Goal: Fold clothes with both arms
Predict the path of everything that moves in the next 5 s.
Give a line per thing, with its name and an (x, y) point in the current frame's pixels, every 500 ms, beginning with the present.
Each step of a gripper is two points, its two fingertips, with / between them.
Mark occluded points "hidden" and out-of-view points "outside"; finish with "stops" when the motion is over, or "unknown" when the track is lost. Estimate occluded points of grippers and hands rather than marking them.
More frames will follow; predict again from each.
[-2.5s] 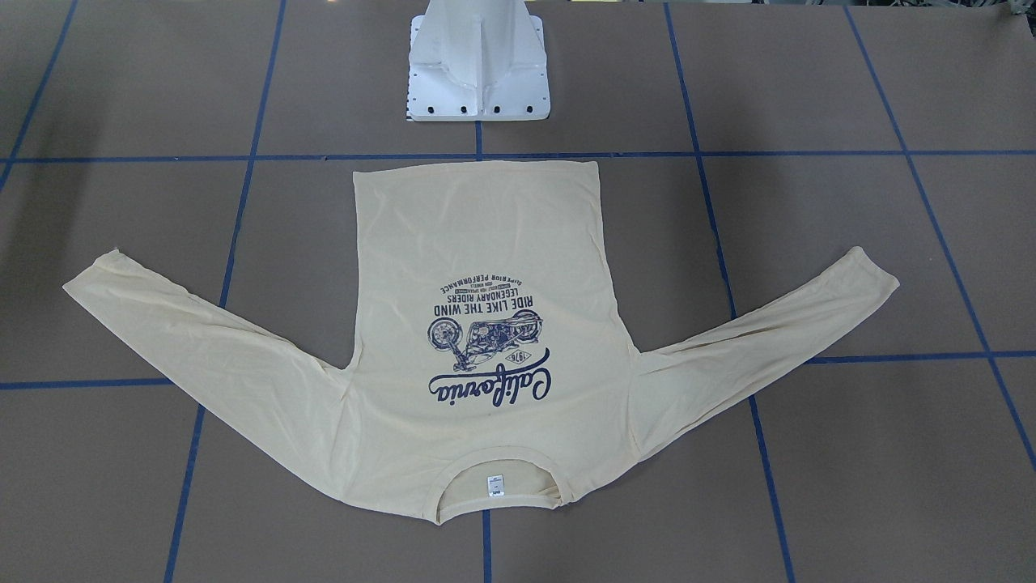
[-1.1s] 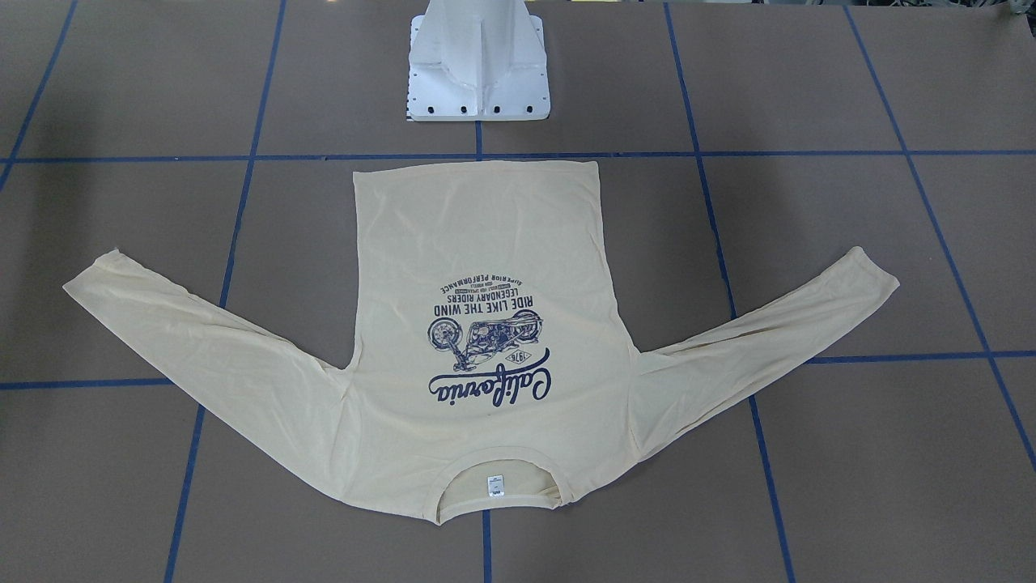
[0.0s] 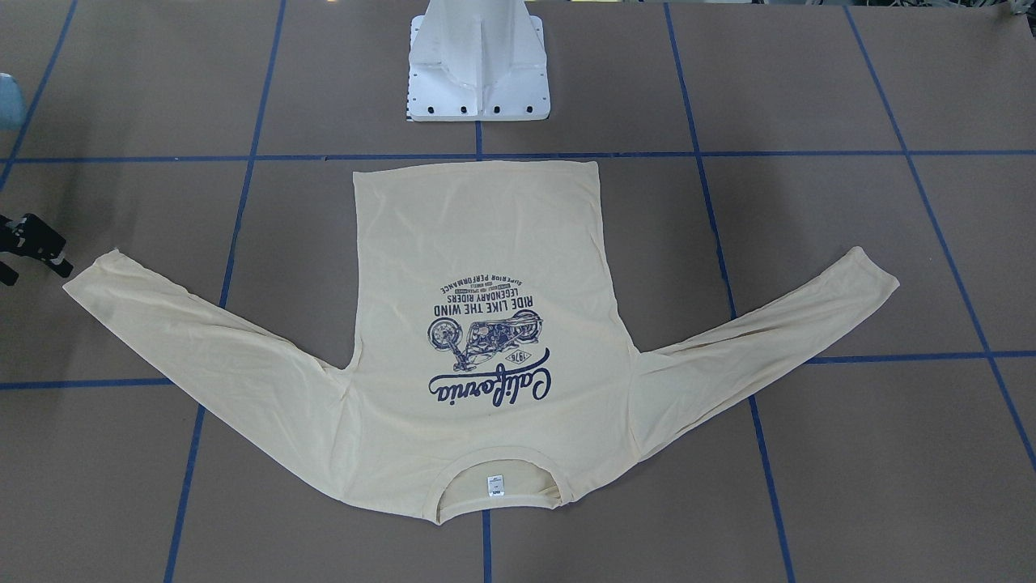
cream long-sleeve printed shirt: (481, 350) (481, 350) (481, 350) (482, 350) (485, 351) (487, 351) (495, 351) (507, 350) (515, 350) stops
robot's right gripper: (62, 271)/(9, 279) (90, 277)/(50, 283) (93, 282)/(67, 287) (82, 285)/(82, 286) (86, 284)/(85, 284) (168, 303)/(167, 303) (341, 312)/(340, 312) (496, 334)/(494, 334) (588, 342)/(587, 342) (665, 338)/(640, 333) (703, 336)/(626, 322)

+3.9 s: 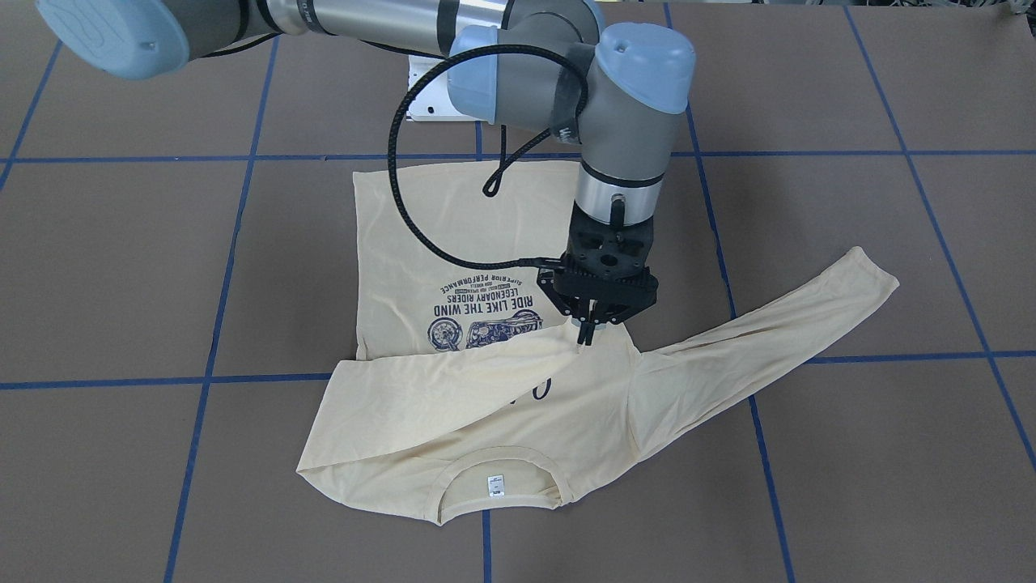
robot's left gripper: outside outside outside outside/(1034, 244) (1026, 268)/(960, 240) (948, 256)/(891, 230) (916, 259)/(864, 234) (894, 264)/(852, 242) (877, 262)/(852, 248) (859, 257)/(859, 257) (829, 283)/(829, 283)
robot's right gripper: (569, 342)/(568, 342) (640, 341)/(631, 339) (712, 332)/(641, 318) (611, 344)/(537, 332) (420, 322)/(347, 323) (239, 285)/(163, 297) (172, 270)/(99, 286) stops

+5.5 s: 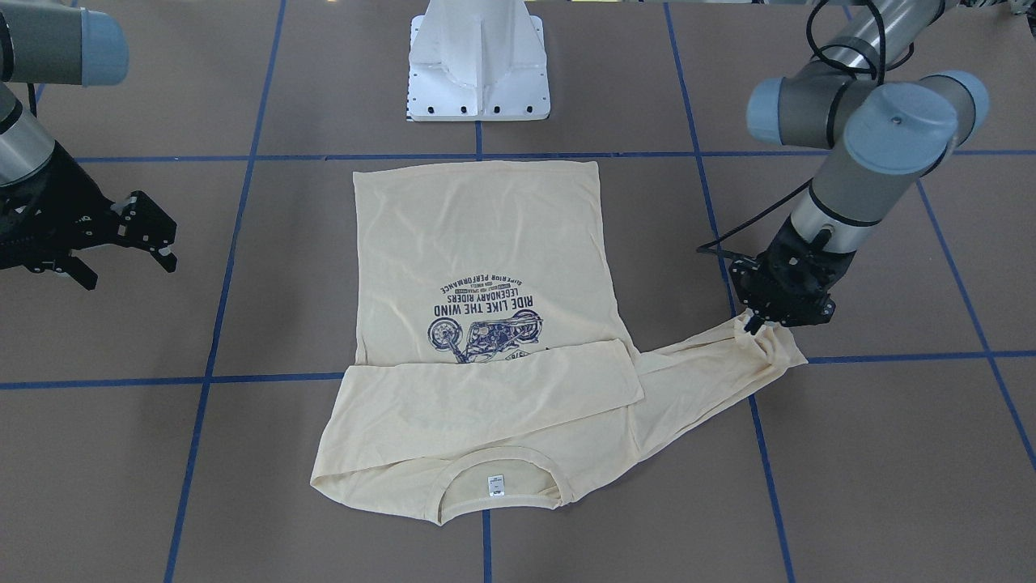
robot's left gripper: (753, 329)/(753, 329) (620, 318)/(620, 318) (461, 314)/(460, 314) (371, 323)/(371, 322) (370, 328)/(325, 321) (457, 303)/(394, 286) (576, 247)/(520, 226) (622, 194)/(572, 177) (609, 168)/(565, 161) (601, 169)/(572, 165) (601, 171)/(577, 168)
robot's right gripper: (172, 268)/(99, 284) (173, 268)/(100, 284) (174, 266)/(100, 283) (174, 266)/(101, 282) (176, 266)/(102, 282) (213, 249)/(144, 261) (318, 199)/(258, 205) (359, 148)/(305, 152) (365, 141)/(312, 144) stops

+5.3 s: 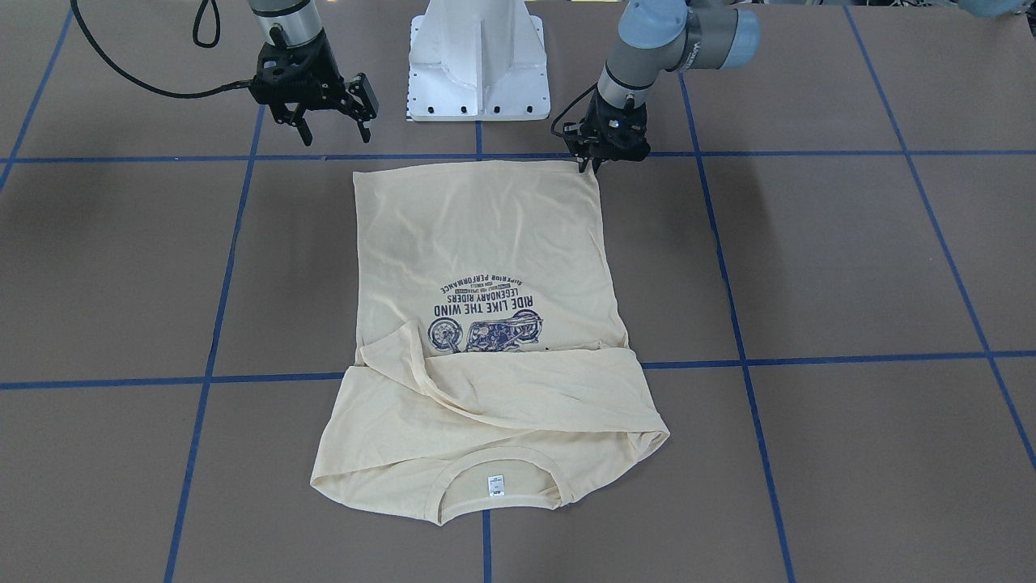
cream long-sleeve printed shirt: (487, 351) (487, 351) (487, 351) (487, 351) (487, 351) (487, 351) (487, 348) (485, 333) (479, 234) (480, 269) (481, 299)
robot's left gripper: (598, 171)/(579, 169) (588, 168)/(587, 168) (586, 167)/(585, 167) (585, 166)/(584, 166) (586, 166)/(584, 166) (586, 166)/(585, 166) (585, 164)/(583, 164) (586, 111)/(585, 110) (601, 42)/(599, 41) (595, 147)/(593, 147) (630, 232)/(628, 232)
robot's right gripper: (366, 141)/(313, 144) (366, 146)/(313, 148) (378, 167)/(329, 167) (375, 176)/(343, 176) (373, 180)/(345, 180) (378, 184)/(353, 184) (367, 182)/(366, 182) (358, 133)/(357, 133) (355, 73)/(354, 73) (350, 138)/(349, 138) (332, 231)/(331, 231)

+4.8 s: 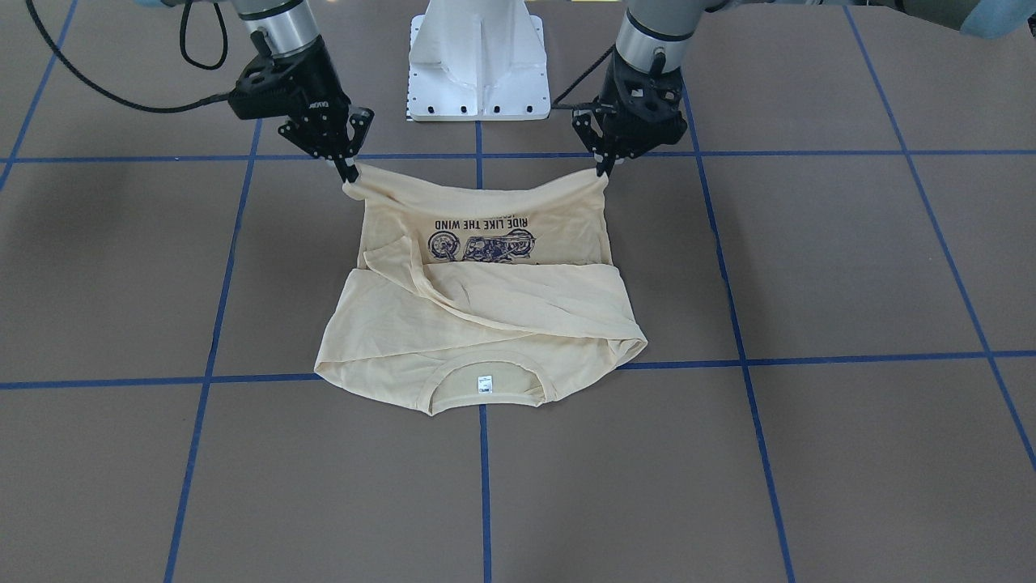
cream long-sleeve printed shirt: (481, 295) (481, 308) (481, 321) (482, 321) (482, 321) (482, 321) (482, 321) (511, 330) (542, 340) (572, 350) (594, 368)
robot's left gripper: (621, 211)/(620, 211) (638, 291)/(637, 290) (632, 374)/(630, 373) (643, 382)/(627, 379) (677, 331)/(619, 313) (641, 275)/(590, 259) (621, 261)/(580, 248) (601, 254)/(593, 251) (643, 274)/(642, 274) (718, 380)/(717, 380) (758, 493)/(754, 492)
robot's right gripper: (343, 210)/(342, 210) (332, 287)/(331, 287) (335, 363)/(334, 363) (337, 386)/(311, 382) (341, 372)/(277, 367) (326, 359)/(261, 356) (325, 358)/(260, 356) (324, 359)/(260, 356) (326, 358)/(262, 355) (330, 357)/(266, 355) (334, 356)/(270, 354)

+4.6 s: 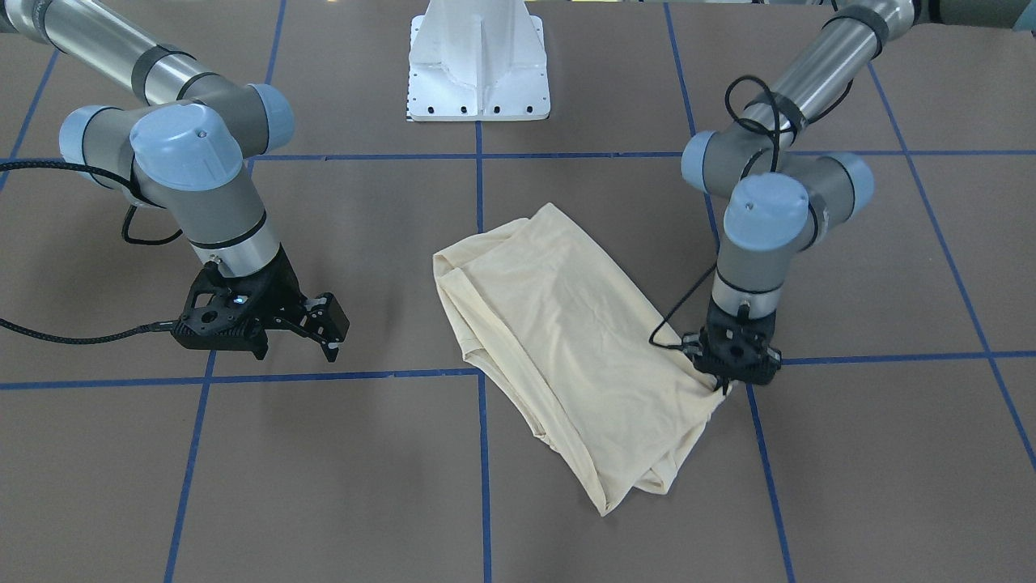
cream long-sleeve printed shirt: (576, 351) (596, 371) (616, 390) (635, 409) (636, 410) (636, 410) (636, 410) (636, 410) (621, 401) (562, 365) (521, 340)
robot's left gripper: (724, 398)/(724, 398) (761, 499)/(755, 497) (793, 482)/(741, 464) (798, 449)/(730, 422) (801, 446)/(733, 419) (802, 445)/(734, 418) stops
robot's right gripper: (331, 357)/(267, 354) (335, 356)/(271, 354) (383, 357)/(321, 352) (497, 365)/(440, 355) (525, 360)/(487, 353) (532, 359)/(501, 354) (537, 362)/(507, 357) (528, 358)/(519, 357) (512, 339)/(511, 339) (437, 279)/(436, 279) (438, 266)/(421, 266)

